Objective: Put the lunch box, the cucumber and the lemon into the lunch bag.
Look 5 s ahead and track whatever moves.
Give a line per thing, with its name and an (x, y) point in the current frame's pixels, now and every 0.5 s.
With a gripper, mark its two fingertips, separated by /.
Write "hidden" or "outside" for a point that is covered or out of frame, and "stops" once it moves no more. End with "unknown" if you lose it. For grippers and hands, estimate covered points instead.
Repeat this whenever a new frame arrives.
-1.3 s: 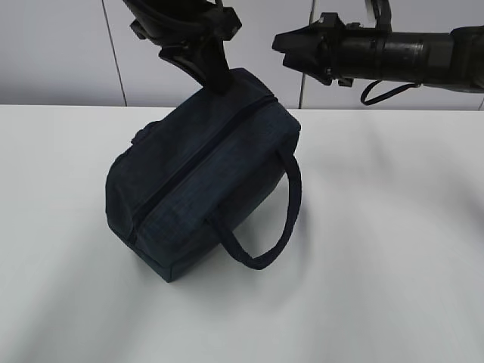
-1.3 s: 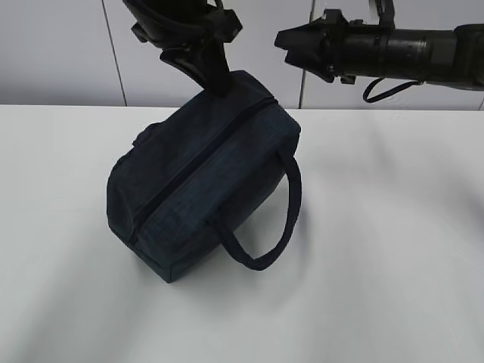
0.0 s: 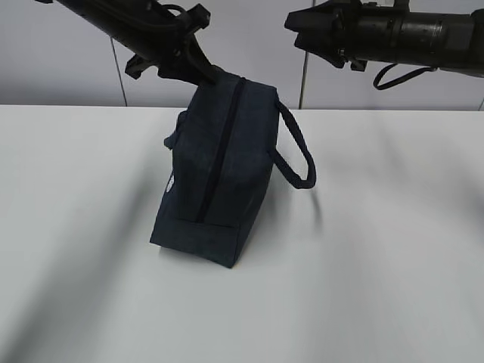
dark blue lunch bag: (222, 166) (215, 166) (209, 167) (204, 167) stops
robot's left gripper: (217, 80)/(219, 79) (180, 94)/(191, 89) (133, 68)/(166, 63) outside outside outside stops
robot's right gripper: (290, 23)/(298, 39) (291, 23)/(299, 39) (291, 8)/(302, 21) outside outside stops

